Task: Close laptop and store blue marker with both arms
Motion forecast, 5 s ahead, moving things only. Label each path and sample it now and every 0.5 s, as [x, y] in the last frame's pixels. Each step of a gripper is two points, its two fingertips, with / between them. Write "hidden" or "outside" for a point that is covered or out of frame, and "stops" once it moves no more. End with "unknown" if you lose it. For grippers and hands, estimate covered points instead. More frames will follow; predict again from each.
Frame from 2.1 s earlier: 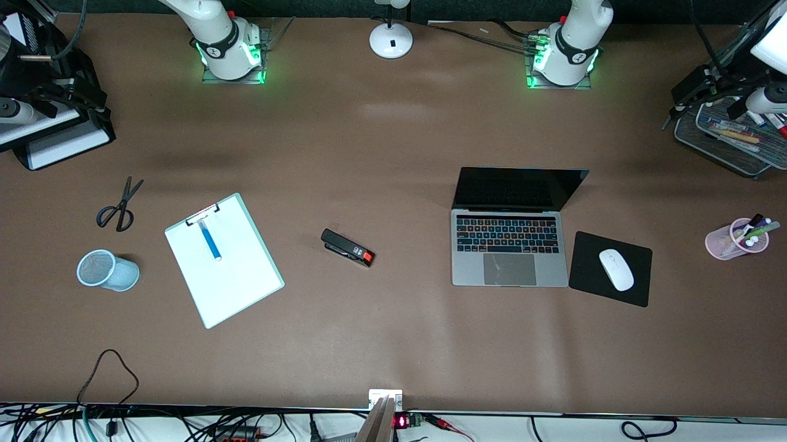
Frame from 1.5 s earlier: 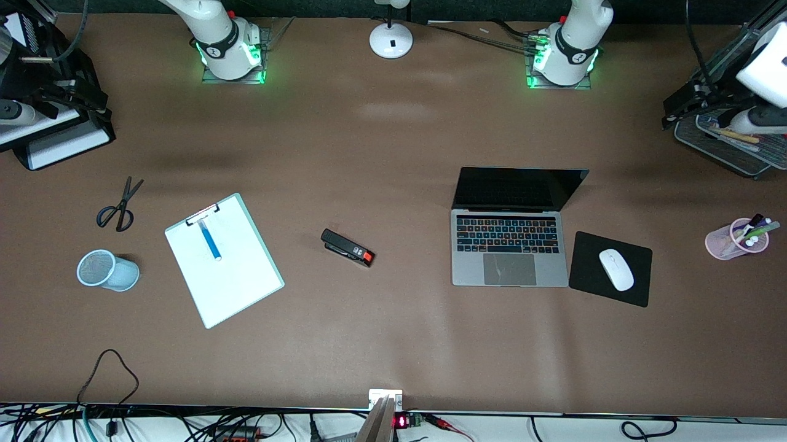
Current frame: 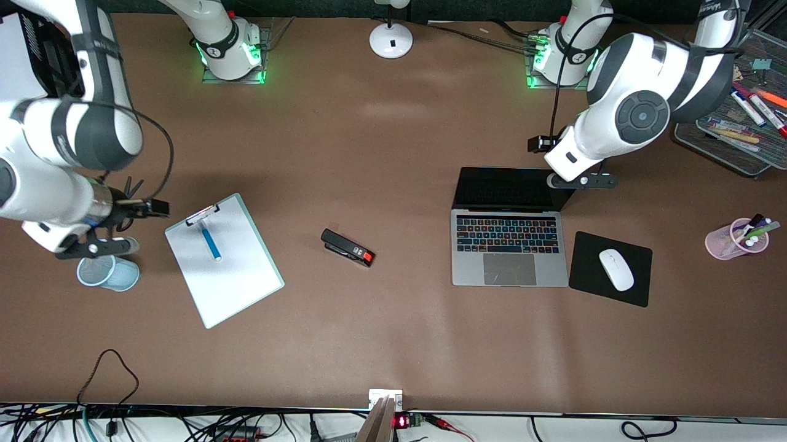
silver laptop: [514, 227] [514, 227] [514, 227] [514, 227] [514, 227] [514, 230] [514, 232] [514, 238] [513, 244] stops
robot's left gripper: [536, 149]/[574, 149] [524, 154]/[561, 155] [522, 159]/[559, 160] [515, 160]/[551, 161] [511, 165]/[547, 166] [508, 172]/[543, 173] [506, 177]/[542, 178] [502, 189]/[537, 190] [499, 201]/[534, 202] [492, 217]/[525, 218] [487, 232]/[520, 232]
robot's right gripper: [121, 217]/[162, 214] [154, 234]/[190, 228] [173, 244]/[206, 236] [181, 252]/[214, 243] [187, 255]/[219, 245] [190, 257]/[221, 247] [196, 256]/[218, 249] [203, 256]/[221, 250] stops

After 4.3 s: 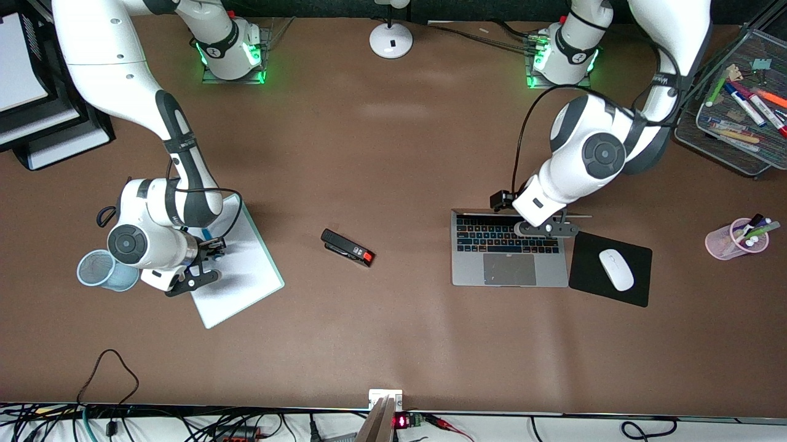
blue marker: [209, 239] [209, 239] [209, 239] [209, 239] [211, 239] [213, 239] [214, 239] [211, 239] [201, 246] [167, 256] [132, 262]
robot's left gripper: [495, 210]/[529, 211] [490, 223]/[523, 224] [482, 239]/[514, 239] [480, 247]/[511, 246] [478, 249]/[507, 249] [483, 258]/[513, 257] [504, 264]/[537, 263] [533, 257]/[569, 254] [577, 246]/[619, 243] [611, 224]/[660, 222] [657, 193]/[713, 193]
robot's right gripper: [205, 258]/[220, 253] [206, 257]/[219, 253] [207, 258]/[219, 254] [208, 260]/[220, 255] [213, 259]/[223, 256] [214, 259]/[222, 257] [215, 259]/[221, 257] [213, 264]/[219, 262] [204, 276]/[210, 274] [174, 290]/[182, 287] [126, 290]/[134, 285]

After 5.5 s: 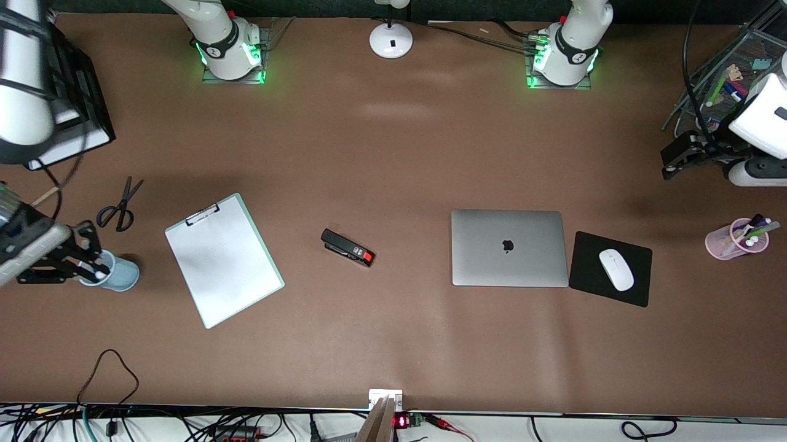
blue marker: [100, 266] [80, 260] [80, 254] [85, 254] [84, 257] [81, 261] [86, 265] [90, 259] [93, 257] [95, 262] [96, 264]
robot's left gripper: [665, 176]/[721, 176] [662, 169]/[719, 168] [663, 167]/[720, 166] [663, 166]/[720, 166] [664, 166]/[720, 166] [665, 166]/[722, 165] [667, 166]/[724, 165] [669, 161]/[726, 160] [656, 143]/[711, 143] [660, 128]/[713, 129] [663, 136]/[717, 140]
robot's right gripper: [96, 279]/[104, 273] [80, 268]/[87, 260] [77, 256]/[83, 249] [94, 263]/[99, 255] [81, 263]/[86, 255] [81, 266]/[86, 259] [83, 274]/[87, 267] [93, 259]/[97, 252] [84, 265]/[88, 258] [92, 268]/[95, 261] [93, 268]/[97, 261]

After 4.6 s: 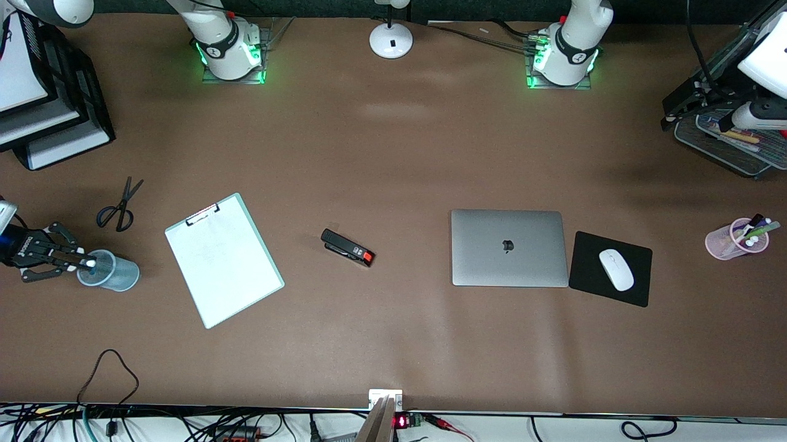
blue marker: [96, 264] [96, 264] [105, 264] [110, 266] [113, 269] stops
robot's right gripper: [94, 268]/[97, 261] [93, 267]/[97, 260] [103, 266]/[106, 259] [108, 265]/[111, 258] [85, 274]/[98, 247] [50, 271]/[69, 232] [44, 264]/[65, 221] [67, 254]/[91, 212] [86, 249]/[119, 214] [80, 216]/[123, 200] [50, 172]/[98, 167]

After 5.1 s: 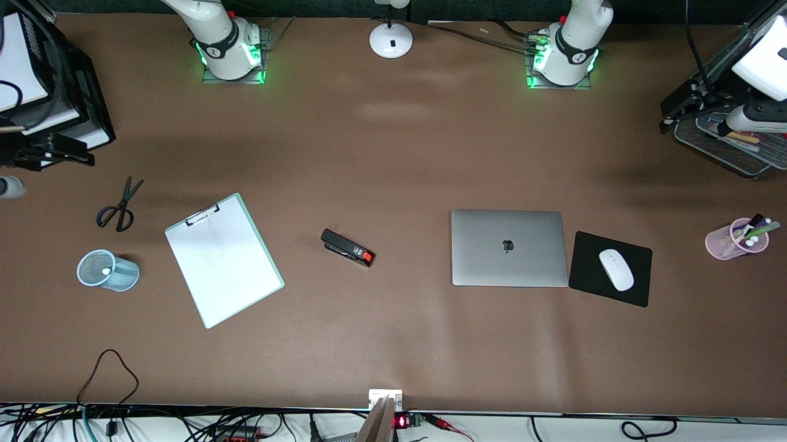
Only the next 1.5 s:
robot's right gripper: [41, 166]/[90, 162] [38, 135]/[86, 135] stops

